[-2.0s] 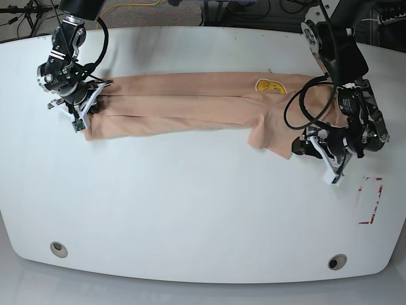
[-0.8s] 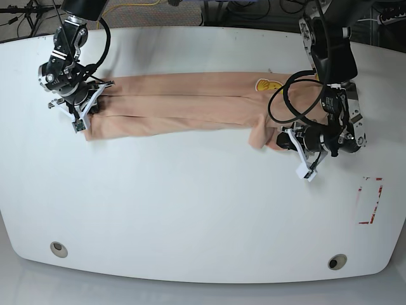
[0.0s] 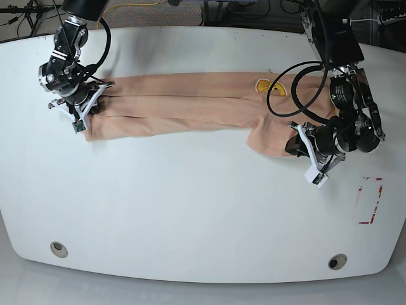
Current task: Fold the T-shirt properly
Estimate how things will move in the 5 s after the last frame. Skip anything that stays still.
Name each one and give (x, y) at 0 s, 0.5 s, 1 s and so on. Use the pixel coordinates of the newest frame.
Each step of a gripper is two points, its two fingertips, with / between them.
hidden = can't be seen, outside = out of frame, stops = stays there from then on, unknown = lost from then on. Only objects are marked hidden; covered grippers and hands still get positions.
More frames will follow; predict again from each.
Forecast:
robot's left gripper: (290, 156)/(289, 155) (290, 125)/(288, 124) (292, 99)/(291, 98) (316, 140)/(301, 132) (320, 150)/(302, 149) (306, 148)/(289, 147) (310, 153)/(292, 151) (302, 154)/(283, 150) (289, 154)/(272, 150) (281, 148)/(280, 148) (280, 159)/(279, 159)

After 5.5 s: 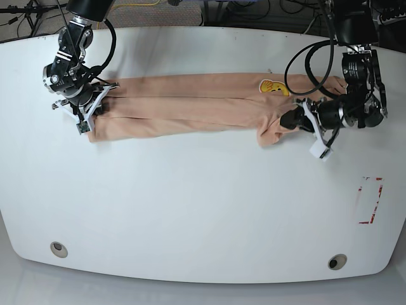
robot's left gripper: (285, 128)/(284, 127) (288, 98)/(288, 98) (291, 97)/(283, 92) (289, 121)/(276, 109) (300, 129)/(287, 122) (263, 125)/(251, 117) (253, 113)/(244, 98) (285, 128)/(273, 113) (299, 118)/(292, 112) (311, 113)/(306, 110) (307, 113)/(302, 110)
robot's right gripper: (100, 112)/(98, 112) (100, 112)/(98, 112) (103, 112)/(101, 113) (103, 112)/(101, 113) (103, 112)/(101, 112) (103, 111)/(101, 112) (103, 110)/(100, 110) (102, 109)/(100, 110) (100, 112)/(98, 113) (96, 118)/(93, 119) (89, 126)/(57, 124)

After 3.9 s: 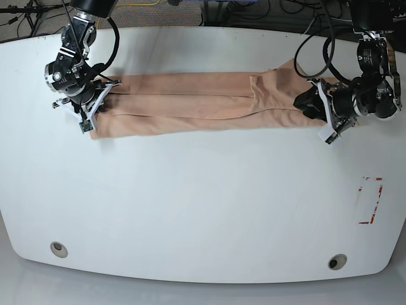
peach T-shirt: (222, 101) (219, 103) (216, 105) (215, 106) (214, 106) (214, 106) (215, 106) (210, 102) (216, 114) (233, 114) (236, 115)
robot's left gripper: (302, 118)/(294, 111) (307, 115)/(302, 111) (308, 111)/(304, 108) (307, 115)/(302, 112) (308, 115)/(303, 112) (308, 115)/(303, 112) (308, 115)/(303, 112) (308, 115)/(303, 112) (299, 113)/(295, 110) (294, 112)/(290, 109) (293, 112)/(289, 109)
robot's right gripper: (101, 111)/(98, 111) (97, 118)/(95, 118) (91, 127)/(63, 128) (73, 120)/(49, 112) (71, 114)/(54, 104) (98, 122)/(82, 113) (104, 112)/(102, 111) (93, 113)/(92, 113) (120, 128)/(118, 128) (161, 127)/(159, 128) (176, 133)/(174, 134)

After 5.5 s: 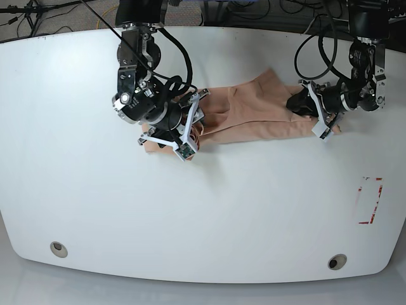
robot's left gripper: (293, 112)/(289, 109) (293, 112)/(289, 109) (293, 112)/(289, 109) (291, 114)/(287, 111) (290, 117)/(285, 114) (290, 123)/(286, 120) (335, 150)/(320, 146) (346, 130)/(330, 127) (341, 120)/(327, 120) (313, 126)/(301, 125) (305, 124)/(303, 123)
robot's right gripper: (203, 128)/(188, 138) (226, 120)/(205, 137) (205, 119)/(184, 135) (159, 135)/(159, 135) (156, 133)/(156, 133) (163, 129)/(163, 129) stops

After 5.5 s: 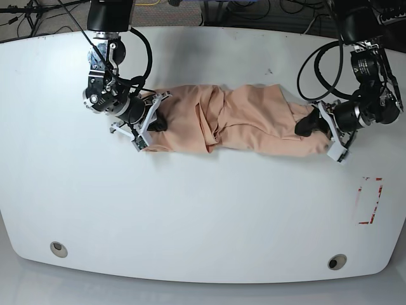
peach T-shirt: (232, 120) (214, 122) (197, 120) (187, 118) (185, 120) (184, 122) (178, 122) (171, 121) (169, 121) stops
robot's left gripper: (299, 140)/(296, 138) (259, 143)/(256, 140) (195, 141)/(193, 137) (183, 139)/(180, 136) (181, 147)/(179, 144) (163, 150)/(159, 145) (159, 148)/(155, 142) (154, 155)/(145, 139) (151, 178)/(143, 161) (222, 192)/(211, 179) (247, 174)/(235, 162)
robot's right gripper: (162, 129)/(162, 130) (161, 130)/(160, 130) (160, 130)/(160, 130) (160, 129)/(160, 130) (160, 129)/(160, 129) (161, 129)/(160, 129) (168, 126)/(154, 134) (138, 135)/(111, 147) (117, 137)/(89, 152) (100, 139)/(71, 152) (130, 147)/(103, 157)

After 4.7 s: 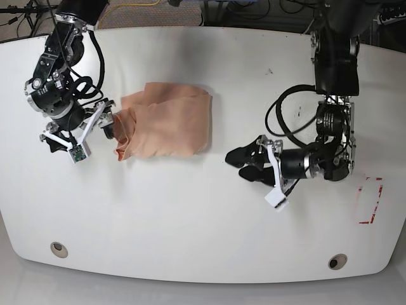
peach T-shirt: (166, 121) (166, 121) (164, 119) (164, 115) (177, 112) (197, 110) (214, 109) (214, 109) (214, 110) (213, 111) (211, 114)
robot's left gripper: (241, 179)/(230, 167) (228, 171)/(215, 158) (185, 158)/(178, 146) (199, 139)/(192, 129) (208, 135)/(200, 126) (247, 124)/(238, 118) (249, 117)/(240, 111) (268, 157)/(258, 148) (276, 138)/(266, 131) (256, 115)/(246, 108) (240, 102)/(231, 95)
robot's right gripper: (110, 139)/(81, 151) (127, 147)/(115, 151) (129, 133)/(127, 133) (119, 117)/(118, 118) (136, 121)/(134, 122) (154, 140)/(152, 141) (160, 163)/(158, 165) (157, 140)/(155, 142) (172, 107)/(170, 109) (186, 102)/(184, 104) (179, 122)/(178, 123)

